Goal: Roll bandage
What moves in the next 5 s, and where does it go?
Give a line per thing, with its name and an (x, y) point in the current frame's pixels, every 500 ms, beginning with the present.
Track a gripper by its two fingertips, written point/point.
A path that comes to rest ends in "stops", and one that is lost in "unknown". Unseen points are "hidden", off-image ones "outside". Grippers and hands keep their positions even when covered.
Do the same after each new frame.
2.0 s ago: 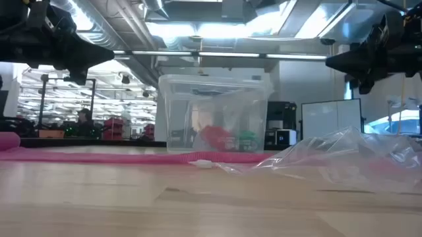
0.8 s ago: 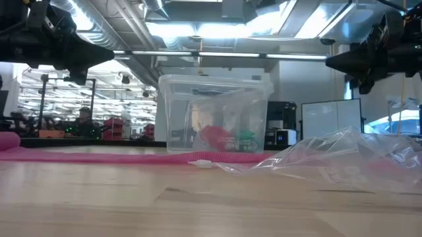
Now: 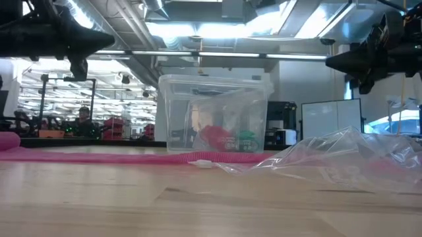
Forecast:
pink bandage: (188, 157) (188, 157) (188, 157) (188, 157) (188, 157) (188, 157) (188, 157) (188, 157) (186, 156) (175, 148) (189, 128)
robot's left gripper: (114, 39)/(114, 38) (122, 7)/(122, 7) (81, 26)/(81, 26) outside outside outside outside outside outside (14, 115)/(14, 115) (105, 9)/(105, 9)
robot's right gripper: (325, 65)/(325, 66) (325, 60)/(325, 62) (327, 63)/(327, 64) (327, 64)/(326, 65) (325, 70)/(324, 71) (323, 80)/(323, 80) (323, 79)/(323, 80) (323, 79)/(323, 80) (324, 79)/(324, 80) (324, 75)/(324, 76) (324, 30)/(322, 33)

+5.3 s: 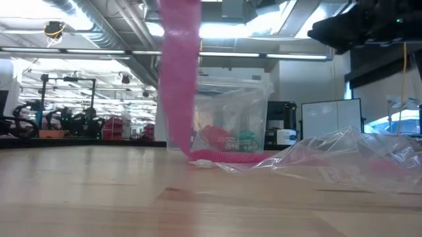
pink bandage: (208, 113) (233, 108) (251, 100) (257, 93) (254, 92) (261, 96) (268, 97) (289, 95) (332, 95) (340, 91) (323, 91)
robot's left gripper: outside outside outside outside outside outside outside outside outside (199, 0)/(199, 0) (218, 24)/(218, 24)
robot's right gripper: (310, 26)/(305, 34) (292, 34)/(283, 42) (285, 0)/(271, 16) outside outside (256, 12)/(241, 28) (251, 17)/(241, 26) outside outside outside outside

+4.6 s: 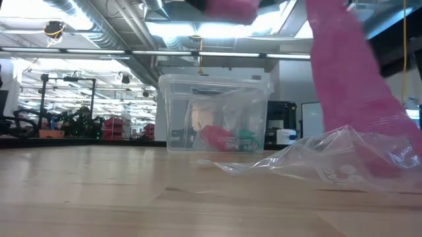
pink bandage: (340, 89) (316, 92) (307, 97) (298, 102) (290, 106) (290, 108) (291, 106) (293, 103) (291, 85) (281, 50) (269, 34)
clear plastic zip bag: (334, 161) (327, 162) (320, 161) (314, 161) (309, 160) (309, 160) (309, 160) (308, 160) (302, 159) (292, 158) (289, 157)
robot's left gripper: (205, 11)/(205, 11) (222, 21)/(222, 21) (231, 16)/(231, 16) (221, 55)/(221, 55) (229, 60)/(229, 60) (230, 63)/(230, 63) (233, 55)/(233, 55) (236, 50)/(236, 50) (234, 53)/(234, 53) stops
robot's right gripper: outside outside outside/(224, 3) (239, 9)/(236, 30) (259, 17)/(251, 41) outside/(306, 29) (372, 31)/(332, 64) (315, 75)/(294, 87) (298, 40)/(295, 43) outside outside

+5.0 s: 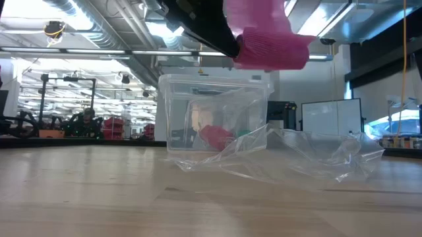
pink bandage: (269, 34) (272, 40) hidden (269, 14) (282, 22) (297, 30) (299, 40) (313, 69) (310, 88) (289, 87) (287, 88)
robot's left gripper: (236, 55)/(236, 55) (235, 61)/(235, 61) (273, 22)/(273, 22) outside outside outside outside outside outside outside outside
robot's right gripper: outside outside outside outside (256, 37)/(256, 41) (269, 22)/(267, 35) (290, 26)/(285, 42) outside/(303, 12) outside/(325, 4) (329, 2)/(310, 27) (298, 23)/(282, 39)

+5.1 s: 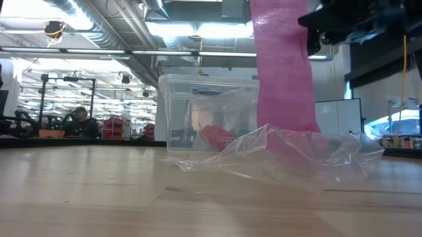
pink bandage: (287, 88) (296, 90) (310, 88) (329, 85) (313, 85) (295, 85) (307, 81) (311, 86) (310, 93) (310, 99) (310, 105)
robot's left gripper: outside outside outside outside outside outside (246, 19)/(246, 19) (238, 30)/(238, 30) (203, 55)/(209, 54) (235, 115)/(243, 118) (247, 150)/(254, 157)
robot's right gripper: (296, 24)/(280, 41) (274, 28)/(273, 30) outside outside outside outside outside (262, 3)/(261, 8) outside/(268, 13) outside/(270, 7) (275, 2)/(267, 28)

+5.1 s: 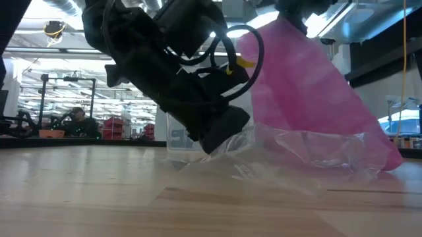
pink bandage: (310, 107) (315, 122) (321, 137) (324, 146) (324, 147) (323, 147) (310, 101) (302, 87) (301, 81) (302, 77) (288, 72)
robot's left gripper: (246, 150)/(254, 157) (254, 140)/(262, 146) (256, 145)/(264, 151) (260, 141)/(268, 146) (264, 143)/(272, 148) (274, 140)/(275, 140) (249, 65)/(250, 65) (234, 42)/(234, 42) (234, 45)/(235, 45) (229, 47)/(230, 47) (201, 79)/(201, 80)
robot's right gripper: (278, 10)/(270, 35) (317, 56)/(312, 66) (332, 111)/(326, 115) (333, 139)/(328, 144) (326, 147)/(322, 151) (320, 149)/(315, 154) (323, 52)/(313, 72) outside/(305, 18) (277, 32)/(266, 45) (280, 27)/(280, 27) outside

